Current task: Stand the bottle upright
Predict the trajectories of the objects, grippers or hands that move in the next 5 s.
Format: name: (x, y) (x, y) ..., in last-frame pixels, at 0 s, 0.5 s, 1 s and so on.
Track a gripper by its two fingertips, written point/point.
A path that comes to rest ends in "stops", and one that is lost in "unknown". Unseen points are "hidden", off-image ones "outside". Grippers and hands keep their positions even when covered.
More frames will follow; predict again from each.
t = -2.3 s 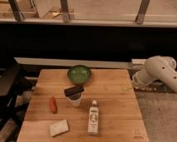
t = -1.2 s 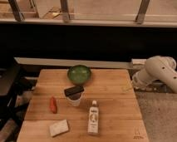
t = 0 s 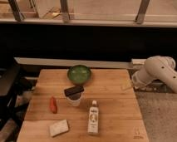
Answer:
clear plastic bottle with white label: (93, 118) (93, 118) (93, 118) (93, 118) (93, 118) (93, 118) (93, 118) (93, 118) (94, 118) (97, 113) (99, 107)
robot's right gripper: (122, 89)/(135, 87) (114, 88)/(128, 88) (105, 94)/(118, 92) (104, 94)/(118, 92) (98, 94)/(111, 92) (93, 98)/(105, 95) (90, 102)/(102, 99) (89, 104)/(101, 101) (90, 104)/(98, 102) (93, 102)/(94, 101) (96, 89)/(97, 88)

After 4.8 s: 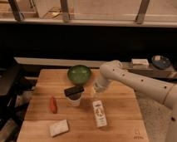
clear plastic bottle with white label: (99, 110) (100, 102) (102, 94) (102, 89) (104, 81) (102, 80) (102, 79) (103, 78) (104, 76) (105, 74) (106, 71)
robot's right gripper: (94, 95)/(95, 95) (100, 78)/(101, 78) (100, 75)/(101, 75) (101, 74)/(102, 74) (103, 67)/(104, 67) (103, 66)/(103, 65) (102, 65)/(103, 65) (103, 63)/(103, 63) (106, 63)/(107, 63) (108, 60)/(109, 60) (108, 59)/(108, 59)

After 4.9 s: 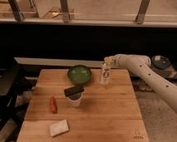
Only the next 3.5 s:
clear plastic bottle with white label: (106, 72) (106, 70) (106, 69) (106, 69) (106, 69) (105, 69) (102, 70) (101, 71)
robot's right gripper: (107, 59)/(108, 59) (108, 58)/(109, 58) (109, 56)/(110, 55) (109, 57)/(110, 56) (104, 58)/(114, 55) (104, 58)/(115, 55) (105, 57)/(116, 54) (104, 57)/(115, 54)

